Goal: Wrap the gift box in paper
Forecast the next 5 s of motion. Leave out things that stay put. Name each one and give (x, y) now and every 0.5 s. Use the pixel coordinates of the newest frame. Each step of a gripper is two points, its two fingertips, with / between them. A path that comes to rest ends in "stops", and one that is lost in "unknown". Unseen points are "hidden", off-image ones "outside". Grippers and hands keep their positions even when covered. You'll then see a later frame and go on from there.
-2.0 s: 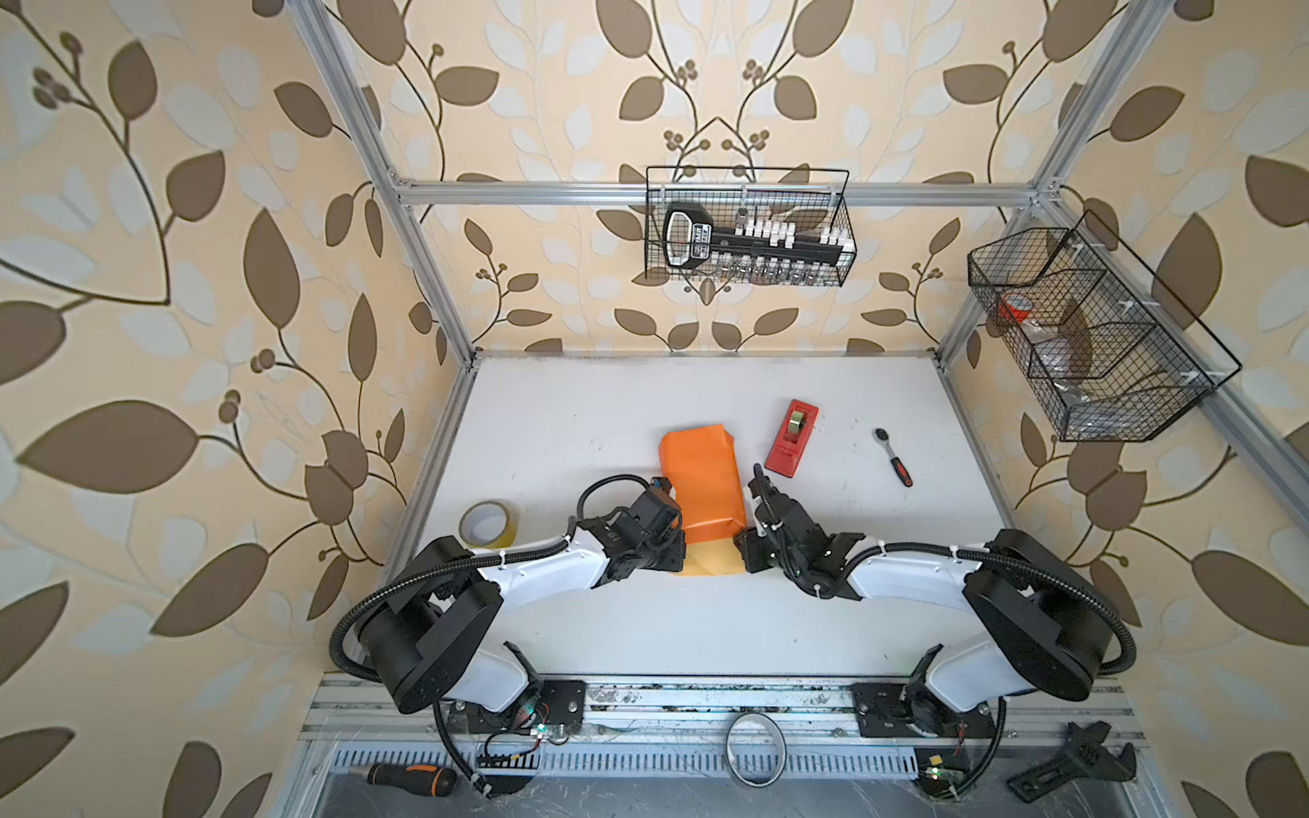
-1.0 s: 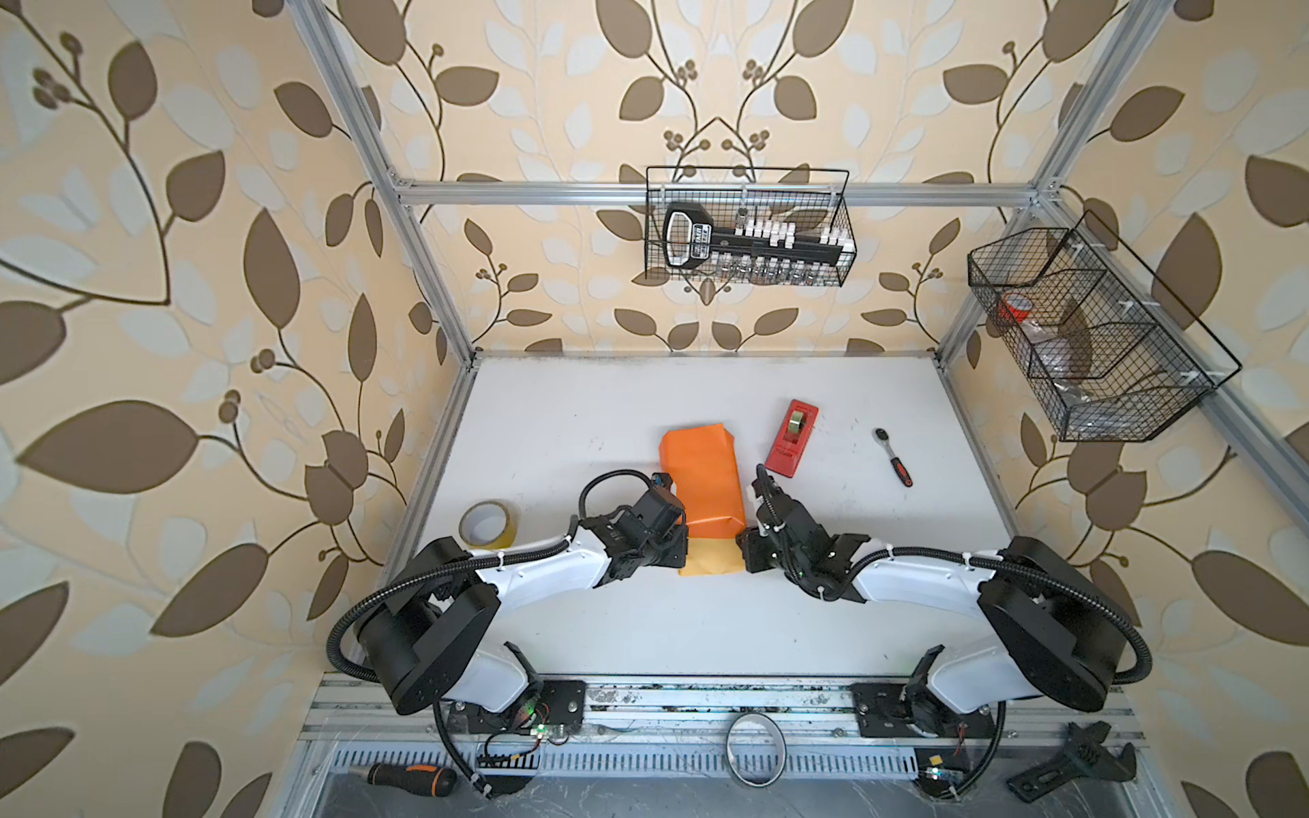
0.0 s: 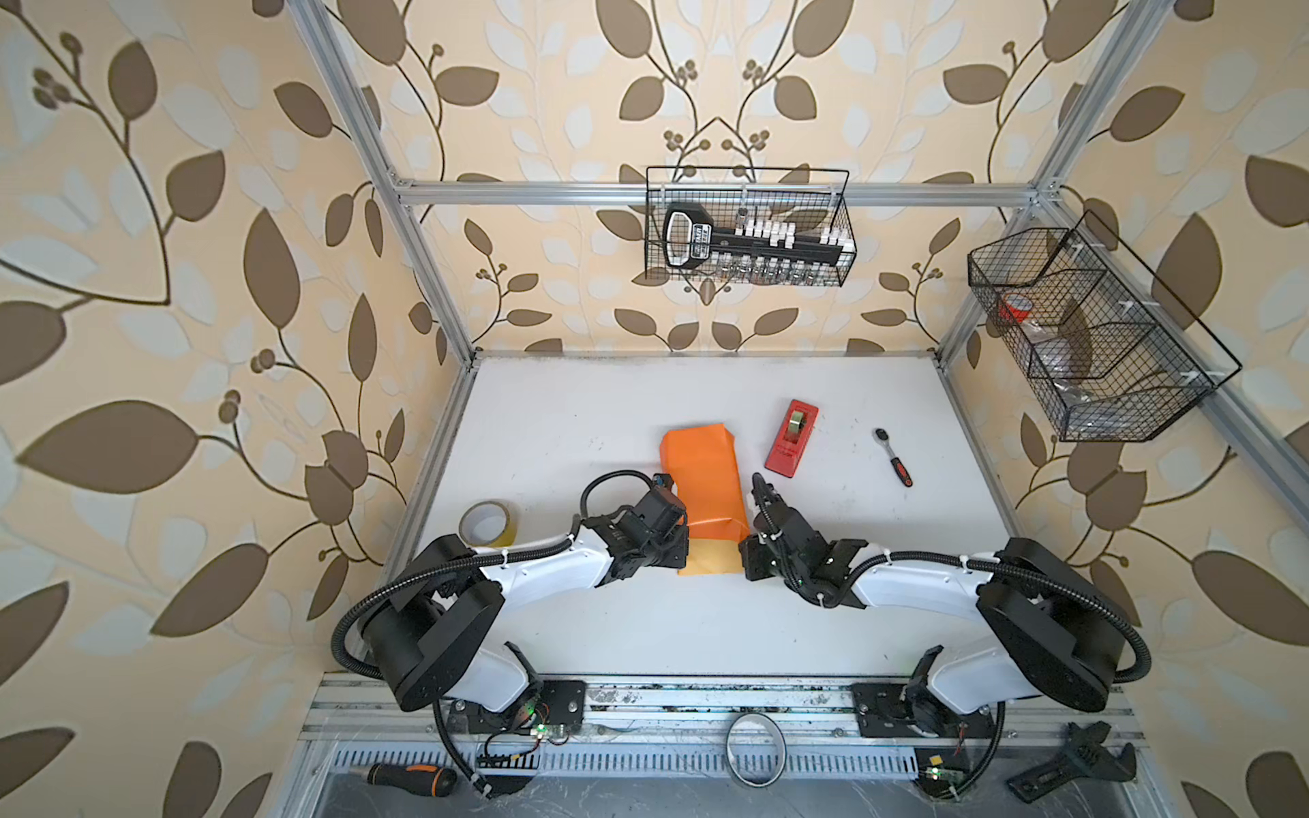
left gripper: (685, 556)/(687, 534) (682, 556)/(684, 534) (680, 566)/(682, 543) (683, 562)/(685, 540) (684, 562)/(685, 540) (685, 562)/(687, 540) (687, 561)/(689, 538) (686, 560)/(688, 538) (682, 559)/(685, 535) (697, 547)/(694, 531) (708, 536)/(703, 526)
right gripper: (738, 544)/(744, 564) (740, 544)/(744, 564) (740, 544)/(745, 565) (740, 547)/(747, 567) (740, 550)/(748, 568) (738, 538)/(744, 558) (740, 535)/(744, 557) (739, 535)/(744, 556) (749, 536)/(758, 554) (760, 533)/(773, 551) (759, 533)/(774, 551)

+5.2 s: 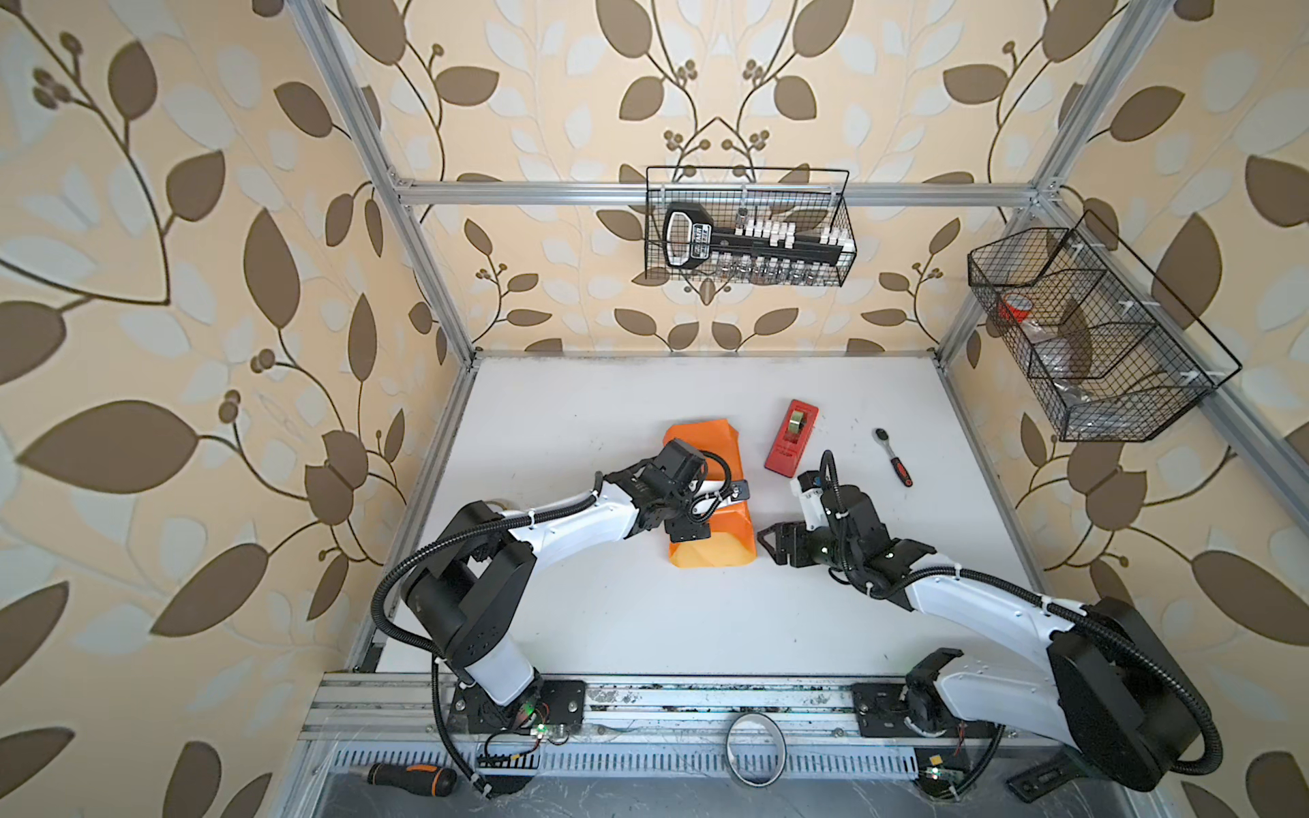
right gripper: (757, 534)/(771, 552) (758, 537)/(769, 554) (749, 536)/(759, 553) (741, 535)/(751, 551) (735, 534)/(745, 550) stops

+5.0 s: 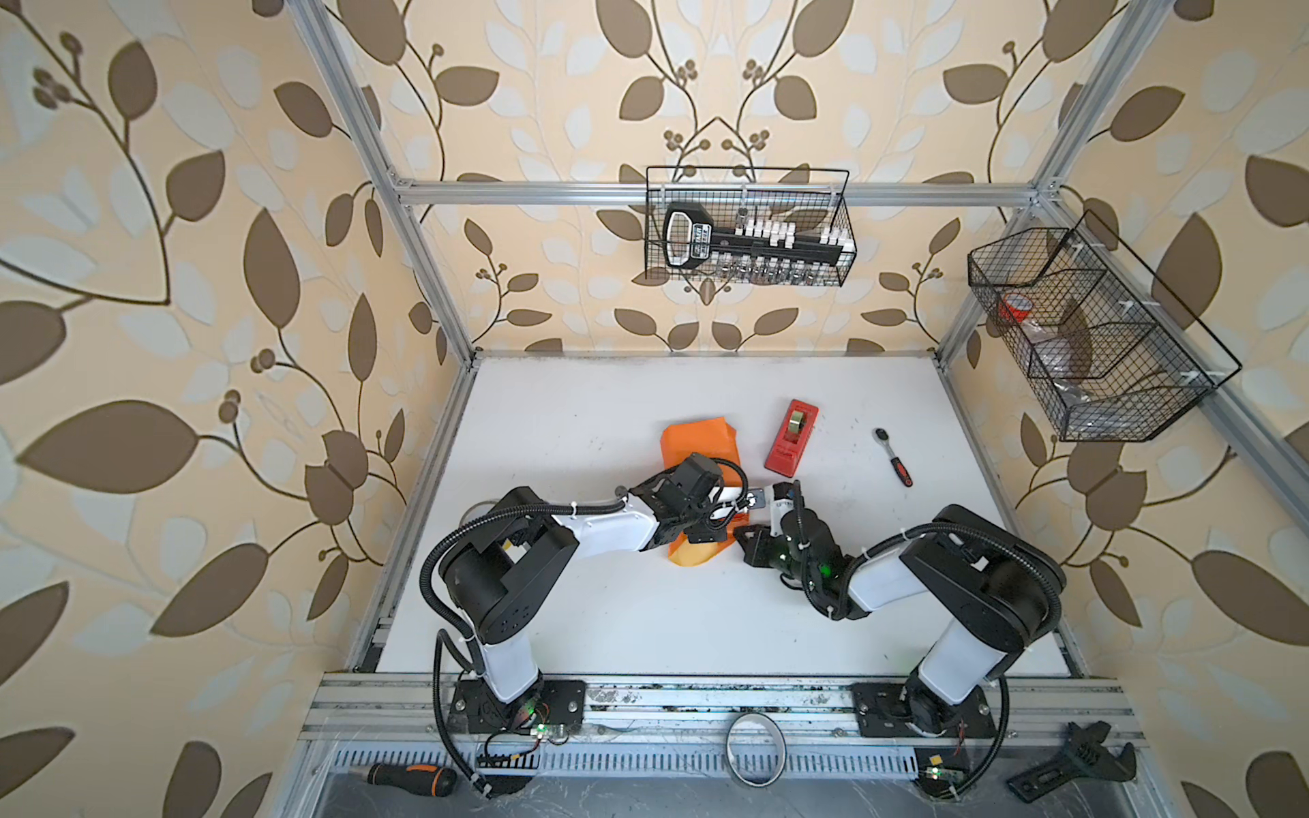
left gripper: (724, 536)/(722, 524) (724, 536)/(722, 524) (724, 536)/(722, 524) (724, 536)/(722, 524) (724, 536)/(722, 524) (724, 536)/(722, 524) (725, 536)/(723, 524) (729, 530)/(723, 519) (698, 528)/(694, 512) (641, 540)/(646, 516) (628, 545)/(631, 527)
right gripper: (732, 532)/(740, 548) (728, 538)/(736, 554) (723, 545)/(731, 559) (718, 550)/(727, 564) (715, 555)/(725, 568) (730, 538)/(738, 550) (737, 534)/(745, 546) (746, 526)/(755, 540) (745, 502)/(755, 519) (725, 489)/(735, 505) (710, 504)/(723, 520)

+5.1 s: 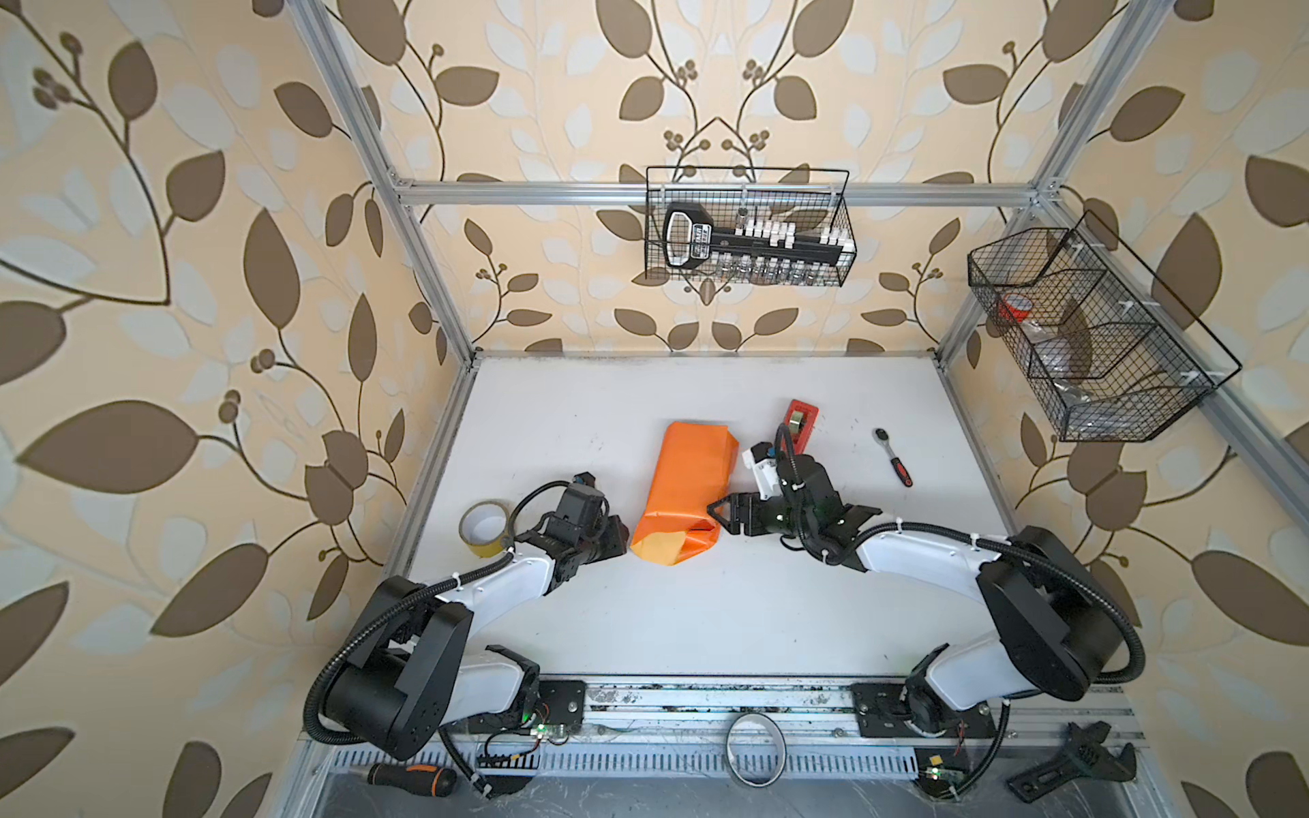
left gripper: (626, 546)/(628, 530) (628, 542)/(630, 524) (634, 542)/(636, 526) (646, 542)/(648, 531) (660, 542)/(662, 532) (671, 539)/(673, 529) (679, 534)/(681, 524) (682, 534)/(684, 524) (672, 539)/(675, 527) (640, 547)/(644, 527) (661, 544)/(665, 525)
right gripper: (708, 507)/(720, 524) (679, 503)/(695, 524) stops

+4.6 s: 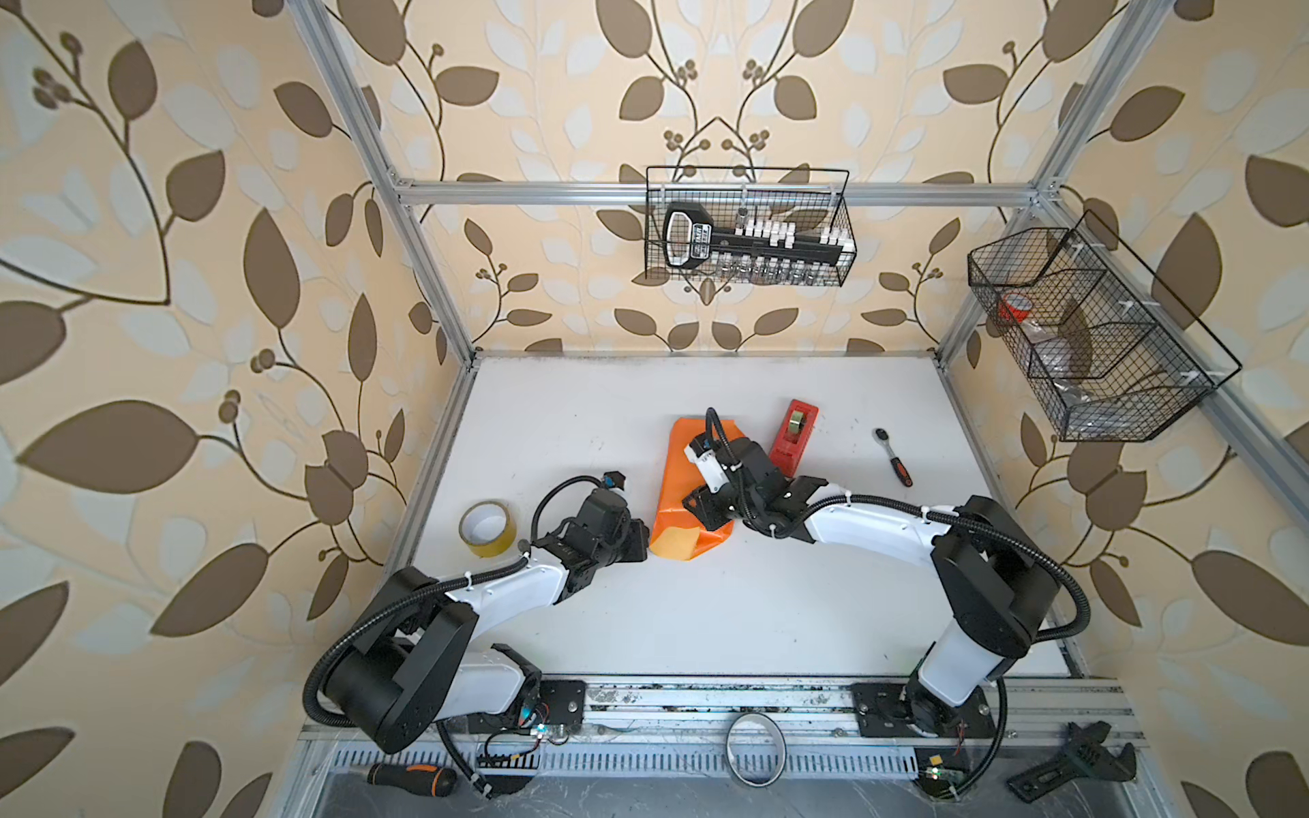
left gripper: (646, 548)/(648, 530) (667, 542)/(671, 524) (675, 540)/(679, 522) (676, 544)/(680, 524) (677, 550)/(682, 529) (679, 563)/(685, 540) (683, 569)/(689, 546) (685, 572)/(691, 549) (685, 570)/(692, 544) (681, 555)/(687, 525) (679, 551)/(685, 524)

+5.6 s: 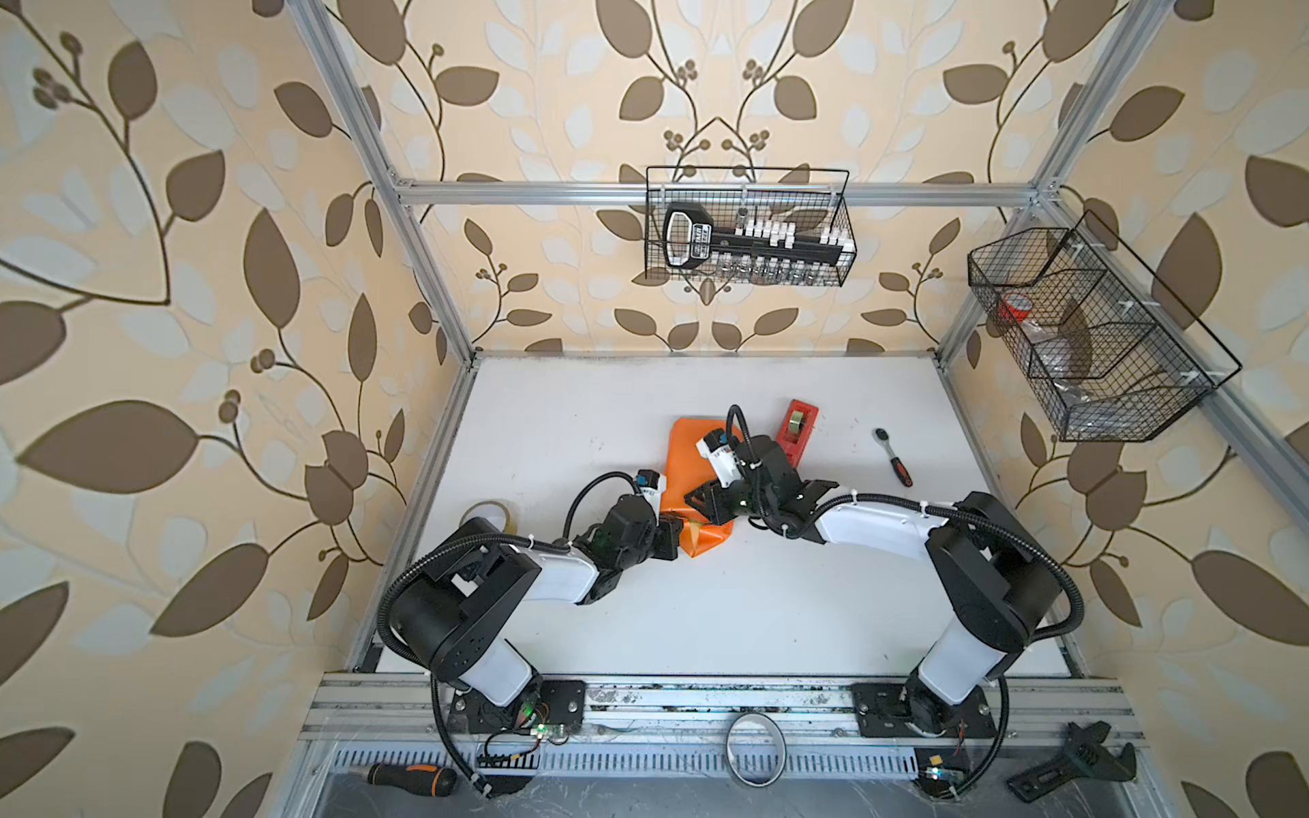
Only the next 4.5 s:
left gripper: (677, 546)/(683, 521) (679, 542)/(685, 521) (683, 540)/(689, 521) (672, 548)/(687, 525) (661, 515)/(674, 493) (671, 489)/(672, 472) (714, 532)/(714, 518) (722, 562)/(719, 546) (723, 581)/(722, 562) (730, 577)/(730, 558)
right gripper: (685, 497)/(701, 515) (685, 497)/(701, 515) (685, 497)/(701, 515) (691, 493)/(709, 509) (716, 479)/(734, 497) (739, 492)/(753, 512) (755, 496)/(770, 514) (763, 511)/(778, 529) (771, 526)/(785, 544) (773, 530)/(787, 548)

